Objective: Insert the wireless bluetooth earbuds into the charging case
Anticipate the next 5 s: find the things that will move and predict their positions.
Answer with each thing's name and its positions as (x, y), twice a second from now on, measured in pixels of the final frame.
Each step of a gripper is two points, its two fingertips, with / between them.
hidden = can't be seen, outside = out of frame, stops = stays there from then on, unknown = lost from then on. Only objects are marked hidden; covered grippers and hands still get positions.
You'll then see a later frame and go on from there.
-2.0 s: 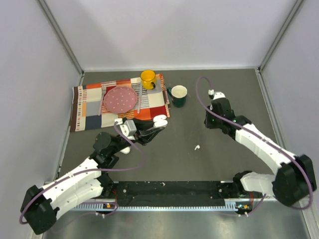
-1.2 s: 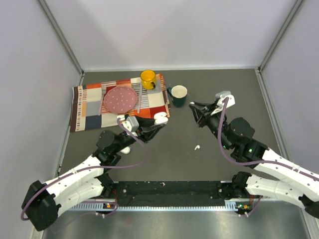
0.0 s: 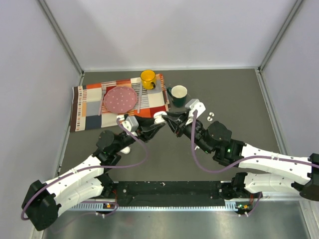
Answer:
white square charging case: (160, 118) (160, 118) (160, 118) (159, 117) (157, 116) (156, 115) (154, 115) (152, 115) (149, 115) (146, 115) (143, 115)
robot's left gripper: (162, 119)/(165, 123) (162, 118)/(164, 122) (162, 118)/(164, 122) (161, 118)/(163, 122) (159, 117)/(162, 121) (158, 116)/(161, 120) (156, 116)/(159, 120) (153, 116)/(157, 120) (151, 115)/(154, 119) (147, 116)/(150, 120) (145, 116)/(148, 120)
robot's right gripper: (163, 114)/(165, 112) (163, 114)/(165, 112) (163, 114)/(165, 113) (163, 115)/(164, 113) (161, 116)/(163, 114) (155, 118)/(164, 111) (174, 105)/(192, 97) (195, 114)/(211, 118) (189, 130)/(206, 137) (193, 134)/(203, 144) (196, 137)/(204, 147)

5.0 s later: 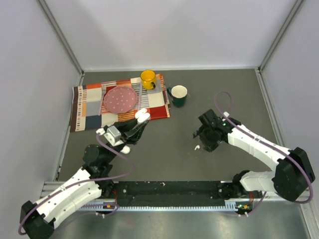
white square charging case: (143, 116) (142, 116) (141, 116) (141, 116) (141, 116) (141, 116) (142, 116) (142, 116) (143, 116) (146, 116) (150, 117)
white earbud: (197, 147) (197, 147) (197, 147) (197, 147) (197, 147) (197, 147) (197, 147) (196, 147) (196, 141) (193, 123) (187, 107)
robot's left gripper: (145, 116)/(148, 120) (144, 116)/(148, 120) (144, 116)/(147, 120) (143, 116)/(147, 119) (143, 116)/(147, 119) (144, 116)/(147, 119) (144, 116)/(148, 119) (144, 116)/(148, 119) (144, 116)/(148, 119) (148, 117)/(152, 120) (151, 118)/(154, 121)
robot's right gripper: (196, 138)/(204, 147) (197, 141)/(204, 149) (198, 142)/(204, 149) (196, 141)/(201, 147) (196, 142)/(201, 148) (197, 144)/(200, 147) (198, 144)/(200, 147) (198, 145)/(200, 147) (197, 142)/(199, 143) (198, 117)/(199, 118) (191, 103)/(192, 103)

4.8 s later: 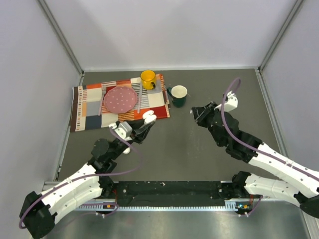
white earbud: (191, 111) (175, 107) (157, 112) (150, 116) (149, 118) (150, 118) (150, 118) (149, 118) (149, 118) (148, 118) hidden
robot's right gripper: (194, 107)/(195, 108) (178, 101)/(179, 101) (158, 110)/(159, 109) (152, 112)/(153, 112) (150, 115)/(152, 114) (151, 113)/(153, 113) (151, 113)/(153, 113) (151, 114)/(152, 113) (150, 115)/(152, 114) (149, 115)/(152, 114) (147, 116)/(153, 113)

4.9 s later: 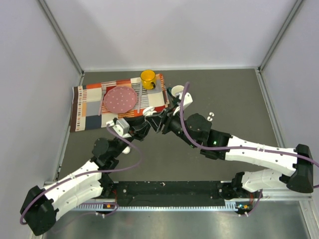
white square charging case: (149, 113) (147, 114) (160, 123) (163, 126) (161, 123) (167, 118) (174, 125) (177, 128) (176, 132) stops
robot's left gripper: (152, 114)/(155, 117) (149, 114)/(152, 117) (163, 125)/(165, 130) (165, 126)/(167, 132) (163, 122)/(165, 126) (167, 115)/(170, 117) (176, 126)/(179, 125) (177, 129)/(179, 128) (176, 133)/(179, 132) (174, 134)/(179, 132) (167, 132)/(174, 131)
robot's right gripper: (147, 116)/(153, 114) (154, 109)/(167, 105) (161, 108)/(176, 107) (159, 112)/(174, 110) (161, 114)/(176, 112) (184, 108)/(199, 112) (196, 110)/(210, 116) (201, 112)/(215, 118) stops

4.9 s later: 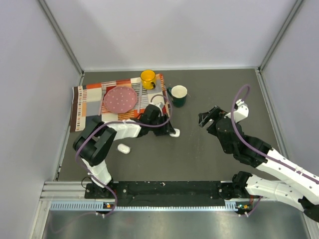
white oval charging case: (124, 148) (124, 148) (124, 148) (124, 148) (124, 148) (124, 148) (124, 148) (135, 149) hidden hidden (153, 151)
robot's left gripper: (168, 133)/(175, 132) (157, 120)/(165, 119) (112, 110)/(129, 105) (98, 112)/(118, 110) (77, 113)/(98, 108) (76, 115)/(97, 110) (75, 115)/(96, 110) (76, 115)/(97, 110) (88, 111)/(109, 108) (92, 111)/(112, 108) (101, 110)/(120, 109)
robot's right gripper: (201, 114)/(214, 120) (192, 117)/(209, 122) (168, 129)/(185, 125) (140, 139)/(152, 133) (125, 156)/(135, 147) (122, 151)/(129, 142) (122, 151)/(128, 143) (133, 150)/(137, 145) (151, 154)/(156, 149) (152, 156)/(158, 149) (155, 155)/(159, 150)

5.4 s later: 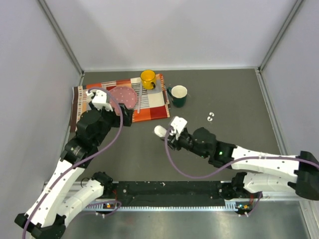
white oval charging case: (160, 131) (172, 126) (174, 125) (175, 124) (176, 123) (172, 120) (163, 114) (159, 109) (161, 109) (162, 111) (163, 112)
robot's left gripper: (114, 108)/(133, 109) (147, 109)/(157, 120) (160, 116)/(165, 125) (171, 124)/(175, 131) (175, 123)/(177, 125) (175, 122)/(176, 125) (158, 113)/(161, 116) (157, 108)/(160, 112) (160, 109)/(163, 114) stops
robot's right gripper: (162, 136)/(166, 130) (174, 130)/(178, 123) (176, 129)/(180, 122) (176, 128)/(180, 122) (176, 127)/(181, 121) (174, 129)/(186, 116) (185, 108)/(198, 105) (171, 104)/(172, 113) (167, 104)/(166, 113) (166, 106)/(165, 111) (165, 106)/(164, 113)

